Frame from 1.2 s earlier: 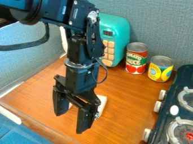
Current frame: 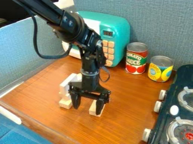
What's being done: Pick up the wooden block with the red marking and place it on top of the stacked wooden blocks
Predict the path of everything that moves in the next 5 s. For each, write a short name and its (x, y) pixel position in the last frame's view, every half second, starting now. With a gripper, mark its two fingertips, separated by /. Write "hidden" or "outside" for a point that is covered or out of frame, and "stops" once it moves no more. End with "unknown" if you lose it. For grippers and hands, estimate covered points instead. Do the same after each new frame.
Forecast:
wooden block with red marking: (98, 106) (100, 104) (102, 103) (102, 103) (102, 103) (96, 107) (81, 106) (70, 94) (66, 83) (66, 80) (67, 74)
black robot gripper: (76, 109)/(98, 115) (75, 107)/(98, 112) (75, 105)/(97, 109) (81, 103)/(104, 107) (93, 102)/(115, 105) (88, 109)/(105, 112) (73, 106)/(89, 111) (62, 93)/(78, 99) (59, 83)/(73, 87) (59, 81)/(72, 85) (60, 75)/(73, 80)

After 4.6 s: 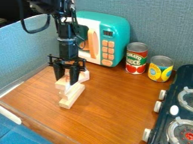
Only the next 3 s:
wooden block with red marking: (66, 79) (67, 73) (70, 68) (66, 74) (65, 76) (66, 76) (66, 77)
black robot gripper: (59, 81)/(72, 85) (60, 74)/(74, 79) (64, 69)/(76, 73) (60, 74)/(73, 79) (59, 77)/(71, 82) (59, 77)/(73, 82) (58, 78)/(76, 83)

